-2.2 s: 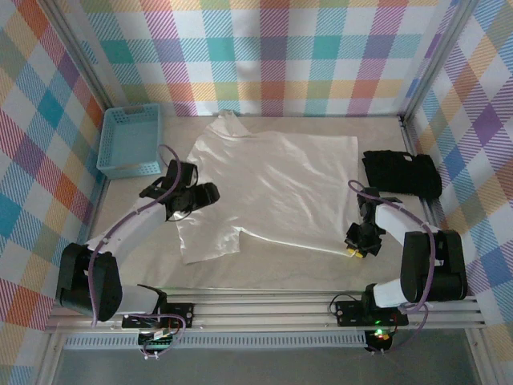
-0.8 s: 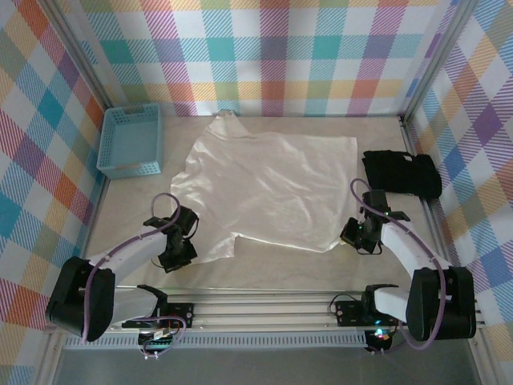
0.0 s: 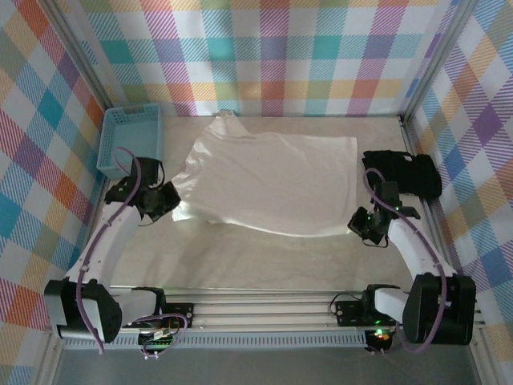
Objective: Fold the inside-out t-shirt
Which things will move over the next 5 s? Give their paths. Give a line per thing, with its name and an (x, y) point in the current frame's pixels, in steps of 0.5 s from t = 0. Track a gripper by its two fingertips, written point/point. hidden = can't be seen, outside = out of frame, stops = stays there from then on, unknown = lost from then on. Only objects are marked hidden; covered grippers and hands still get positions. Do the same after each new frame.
white t-shirt: (263, 179) (263, 172) (263, 169) (263, 167) (263, 168) (266, 177) (269, 185) (271, 192) stops
robot's left gripper: (173, 203)/(173, 203) (179, 173)/(179, 173) (184, 161)/(184, 161) (188, 153)/(188, 153) (186, 160)/(195, 155) (190, 183)/(198, 177) (192, 223)/(201, 217) (190, 219)/(200, 212) stops
robot's right gripper: (352, 228)/(354, 229) (352, 212)/(353, 213) (352, 195)/(354, 196) (350, 183)/(353, 185) (345, 175)/(355, 181) (334, 194)/(345, 200) (351, 218)/(361, 224) (255, 211)/(265, 201) (224, 220)/(229, 207) (232, 202)/(232, 202) (256, 173)/(265, 171)

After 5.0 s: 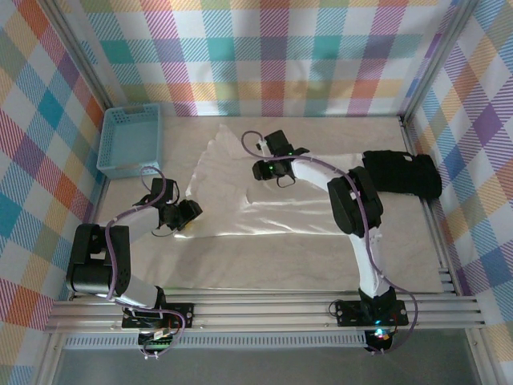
white t-shirt: (271, 192) (271, 192) (269, 201) (266, 215) (266, 215) (266, 215) (266, 215) (266, 215) (266, 215) (265, 216) (265, 226)
robot's left gripper: (190, 220)/(198, 213) (185, 213)/(195, 206) (201, 220)/(211, 215) (185, 220)/(197, 213) (190, 202)/(202, 195) (192, 187)/(204, 180) (201, 147)/(213, 143) (213, 146)/(221, 143) (216, 144)/(216, 144) (202, 140)/(202, 140) (181, 179)/(181, 179)
robot's right gripper: (256, 173)/(264, 171) (296, 197)/(307, 196) (334, 221)/(344, 225) (337, 204)/(352, 211) (349, 172)/(363, 177) (354, 175)/(356, 176) (353, 175)/(353, 175) (351, 175)/(352, 175) (351, 174)/(352, 175) (356, 170)/(356, 170) (360, 188)/(360, 189)

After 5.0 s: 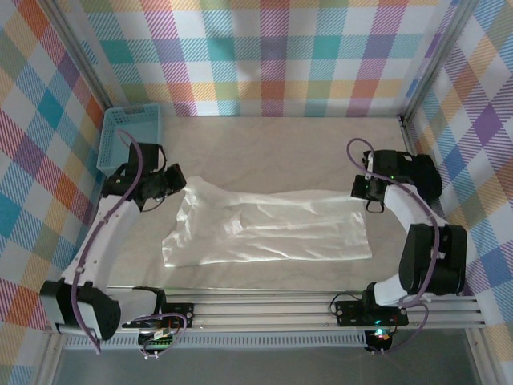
robot's left gripper: (181, 180)/(181, 180) (181, 211)/(181, 211) (186, 234)/(186, 234) (186, 233)/(186, 232) (186, 233)/(186, 232) (185, 232)/(185, 232) (179, 242)/(185, 238) (190, 217)/(201, 210) (191, 197)/(202, 191) (163, 209)/(185, 194) (173, 224)/(197, 212)
robot's right gripper: (360, 189)/(361, 189) (360, 205)/(361, 205) (326, 203)/(342, 202) (227, 250)/(234, 239) (220, 243)/(226, 236) (226, 236)/(227, 235) (233, 250)/(235, 247) (229, 242)/(235, 234) (229, 244)/(236, 238) (229, 232)/(239, 222) (234, 237)/(245, 226)

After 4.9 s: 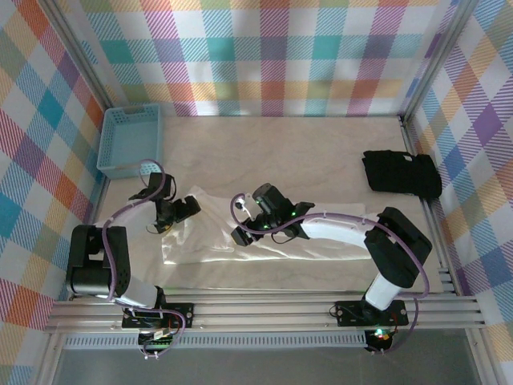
white t-shirt: (265, 230) (265, 230) (259, 229) (243, 225) (202, 205) (195, 204) (218, 207) (232, 209) stops
robot's left gripper: (171, 223)/(195, 211) (183, 223)/(206, 215) (208, 225)/(214, 223) (184, 214)/(186, 214) (143, 171)/(144, 171) (162, 174)/(164, 174) (244, 197)/(260, 203) (207, 211)/(231, 208) (240, 223)/(259, 221) (260, 223)/(278, 227) (207, 212)/(225, 204)
robot's right gripper: (233, 236)/(245, 225) (235, 239)/(247, 228) (237, 240)/(249, 230) (245, 231)/(258, 222) (275, 209)/(291, 204) (279, 211)/(295, 207) (306, 198)/(323, 197) (282, 207)/(297, 205) (272, 194)/(288, 192) (286, 186)/(302, 187) (243, 194)/(256, 189)

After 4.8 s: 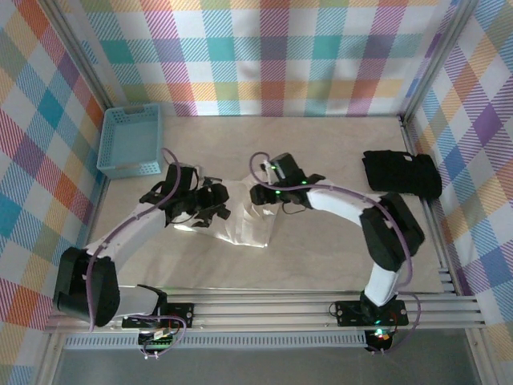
white t-shirt: (231, 210) (231, 210) (230, 210) (230, 210) (232, 212) (233, 213) (245, 216) (259, 220) (265, 222) stops
robot's left gripper: (208, 203)/(226, 196) (207, 215)/(225, 207) (208, 216)/(226, 210) (237, 220)/(253, 219) (257, 229)/(270, 232) (249, 210)/(265, 213) (203, 204)/(218, 196) (247, 246)/(262, 244) (236, 181)/(248, 176) (240, 182)/(252, 178) (230, 174)/(246, 170)
robot's right gripper: (254, 195)/(268, 192) (261, 189)/(267, 187) (288, 195)/(298, 195) (268, 190)/(276, 188) (272, 188)/(278, 187) (284, 187)/(293, 187) (248, 239)/(257, 238) (281, 197)/(292, 197) (281, 183)/(291, 184) (284, 191)/(293, 192) (290, 180)/(305, 181)

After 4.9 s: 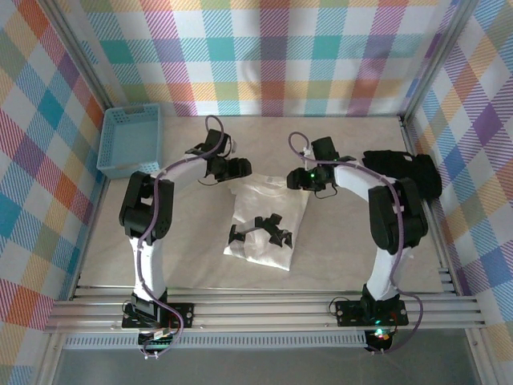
white t-shirt: (267, 220) (267, 220) (267, 220) (265, 220) (264, 204) (267, 149) (274, 170) (277, 200) (276, 195) (274, 192) (272, 192)
robot's left gripper: (233, 175)/(248, 171) (233, 183)/(251, 178) (245, 184)/(258, 181) (249, 187)/(255, 185) (246, 178)/(247, 177) (241, 99)/(242, 99) (248, 185)/(249, 185) (255, 196)/(256, 196) (254, 186)/(257, 186) (233, 182)/(248, 180) (246, 186)/(261, 184)
robot's right gripper: (289, 184)/(300, 185) (298, 183)/(316, 186) (293, 187)/(308, 191) (287, 187)/(294, 190) (289, 180)/(291, 180) (296, 102)/(297, 103) (293, 171)/(295, 172) (298, 186)/(299, 187) (294, 183)/(297, 184) (301, 169)/(312, 172) (294, 181)/(309, 187)

